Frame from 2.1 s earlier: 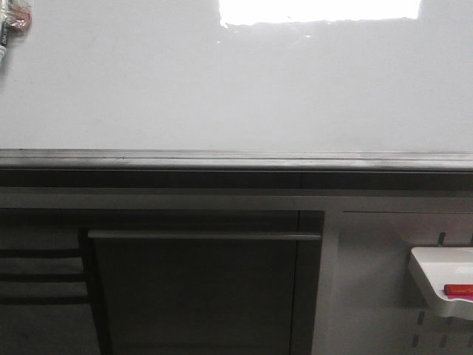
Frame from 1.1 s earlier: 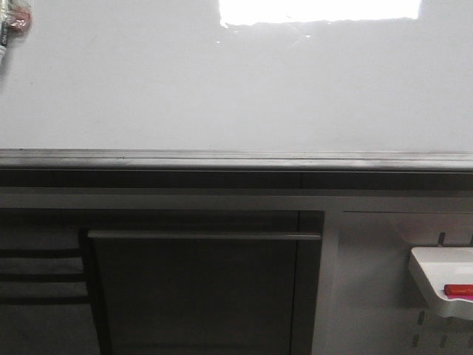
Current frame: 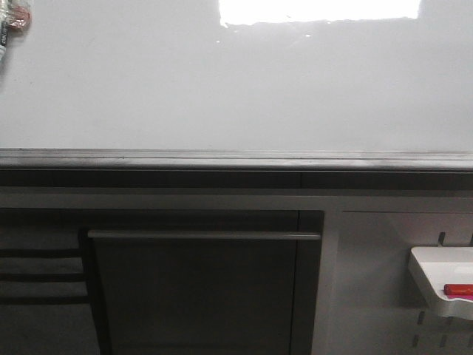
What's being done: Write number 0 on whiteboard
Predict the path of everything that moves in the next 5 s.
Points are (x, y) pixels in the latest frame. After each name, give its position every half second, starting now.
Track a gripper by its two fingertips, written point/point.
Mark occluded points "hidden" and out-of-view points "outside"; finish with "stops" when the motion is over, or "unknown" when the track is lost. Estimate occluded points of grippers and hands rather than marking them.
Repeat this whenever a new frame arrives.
black marker with taped red magnet: (6, 16) (6, 16) (6, 16) (6, 16) (6, 16) (6, 12) (3, 4) (181, 18) (222, 49) (263, 80) (263, 80)
left gripper: outside outside outside outside (20, 41)/(0, 39) (16, 44)/(0, 38) (4, 35)/(0, 30) (161, 71)/(148, 44) (192, 114)/(177, 81) (223, 157)/(207, 118) (223, 158)/(207, 119)
right gripper: outside outside outside outside outside outside outside (469, 7)/(455, 0) (415, 34)/(401, 16) (364, 59)/(349, 30) (361, 62)/(348, 36)

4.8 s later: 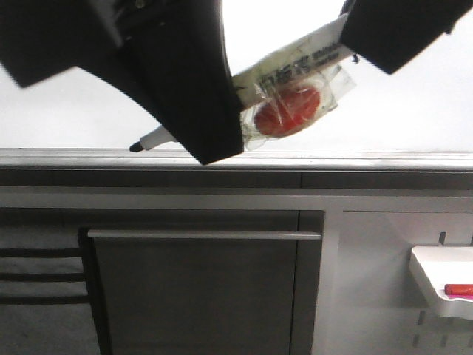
black marker with taped red magnet: (263, 80) (263, 81) (264, 81) (260, 46) (338, 18) (350, 8) (291, 16) (275, 72) (271, 50) (271, 14) (288, 3)
left gripper: (224, 158)/(208, 118) (222, 158)/(207, 119) (224, 158)/(208, 119) (229, 160)/(196, 92) outside outside outside outside outside outside outside
right gripper: (366, 58)/(352, 30) (353, 69)/(341, 46) (355, 69)/(343, 47) (349, 35)/(337, 13) (424, 13)/(408, 5) (419, 9)/(411, 0) (349, 13)/(336, 9) (314, 66)/(306, 56) outside outside outside

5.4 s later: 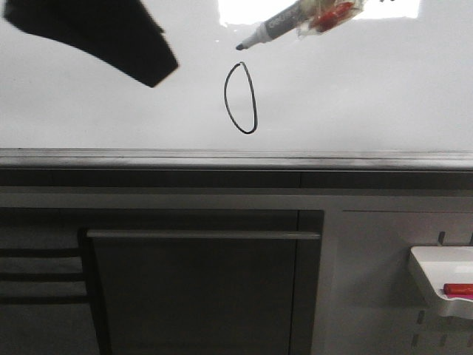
black marker with taped red magnet: (310, 7) (273, 14) (265, 10) (262, 9) (261, 16) (258, 13) (242, 1) hidden hidden (13, 31) (16, 35)
left gripper: (166, 76)/(155, 35) (220, 65)/(205, 31) (219, 78)/(206, 43) (214, 85)/(210, 51) (212, 91)/(209, 59) (212, 84)/(208, 55) (167, 53)/(158, 30) (10, 7)/(0, 0) outside (15, 84)/(0, 71) (23, 87)/(0, 76)
right gripper: (384, 0)/(370, 0) (356, 1)/(339, 0) (349, 1)/(333, 0) outside (351, 0)/(333, 0) (352, 0)/(334, 0) outside outside outside outside outside

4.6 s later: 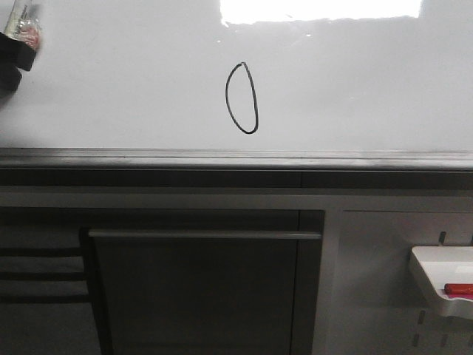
black marker with taped red magnet: (13, 31) (17, 35) (16, 40) stops
left gripper: (15, 84)/(0, 71) (25, 88)/(0, 78) outside outside outside outside outside outside outside outside outside

